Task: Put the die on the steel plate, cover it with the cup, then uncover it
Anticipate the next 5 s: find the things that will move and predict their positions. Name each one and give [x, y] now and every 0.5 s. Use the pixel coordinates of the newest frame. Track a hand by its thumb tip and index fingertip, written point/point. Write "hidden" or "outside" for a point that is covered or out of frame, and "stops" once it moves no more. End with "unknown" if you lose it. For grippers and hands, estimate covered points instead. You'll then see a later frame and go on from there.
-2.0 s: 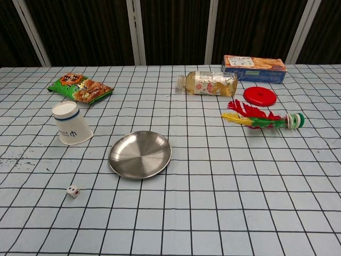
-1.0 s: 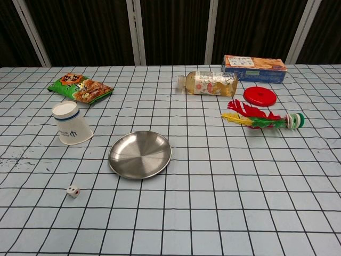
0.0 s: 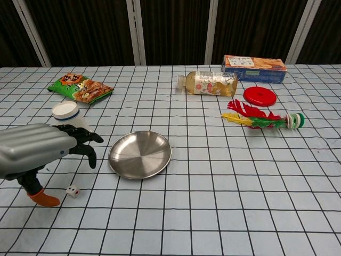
small white die: [73, 191] [73, 191] [72, 192] [70, 192] [67, 192] [73, 178] [88, 142] [133, 145] [135, 151] [137, 156] [137, 156]
five-fingered robot hand: [58, 202]/[93, 166] [63, 205]/[87, 181] [66, 201]/[81, 187] [66, 198]/[77, 187] [64, 197]/[73, 187] [69, 182]/[77, 172] [84, 147]/[91, 137] [129, 148]/[136, 139] [132, 155]/[139, 146] [124, 156]/[155, 103] [82, 118]/[108, 56]

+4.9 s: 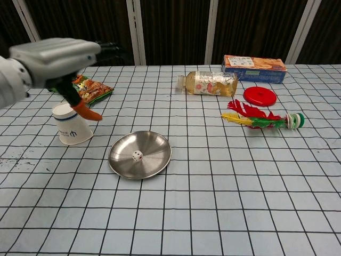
white paper cup: [72, 124] [72, 124] [72, 124] [72, 124] [72, 123] [71, 124] [71, 124] [70, 126] [68, 127] [79, 86] [136, 121]
five-fingered robot hand: [100, 118]/[125, 54] [9, 116]/[42, 62] [52, 119]/[76, 75] [57, 120]/[77, 88] [61, 118]/[75, 98] [61, 119]/[74, 101] [61, 121]/[75, 103] [59, 122]/[74, 104] [59, 123]/[72, 106] [66, 79]/[79, 59] [125, 113]/[142, 93]

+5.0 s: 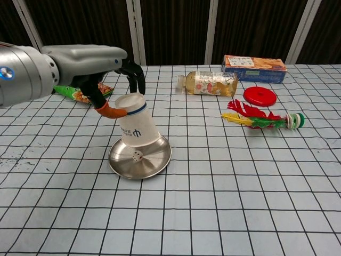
white paper cup: [136, 121] [138, 134] [144, 143] [145, 145] [142, 142] [148, 153] [146, 155] [140, 147] [142, 142] [147, 157] [151, 172]
round steel plate: [140, 155] [140, 155] [140, 155] [140, 155] [140, 155] [143, 161] [143, 164] [142, 163] [141, 161] [143, 167] [146, 182]
five-fingered robot hand: [125, 113]/[142, 93] [128, 128]/[145, 109] [134, 137]/[151, 119] [134, 140]/[152, 121] [132, 138]/[150, 119] [139, 147]/[157, 127] [137, 149]/[154, 130] [130, 143]/[149, 125] [133, 140]/[153, 121] [140, 155]/[158, 135] [144, 165]/[162, 146]

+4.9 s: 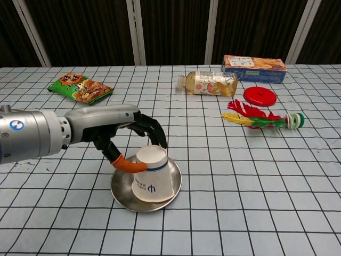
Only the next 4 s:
white paper cup: [152, 174] [147, 165] [145, 155] [155, 144] [139, 89] [84, 83] [39, 94] [58, 111] [61, 117]
five-fingered robot hand: [145, 167]/[164, 148] [136, 158]/[156, 139] [132, 145]/[152, 130] [141, 133]/[161, 117] [124, 76]/[150, 60] [72, 71]/[97, 58] [29, 85]/[52, 74] [43, 103]/[69, 84] [29, 101]/[75, 64]

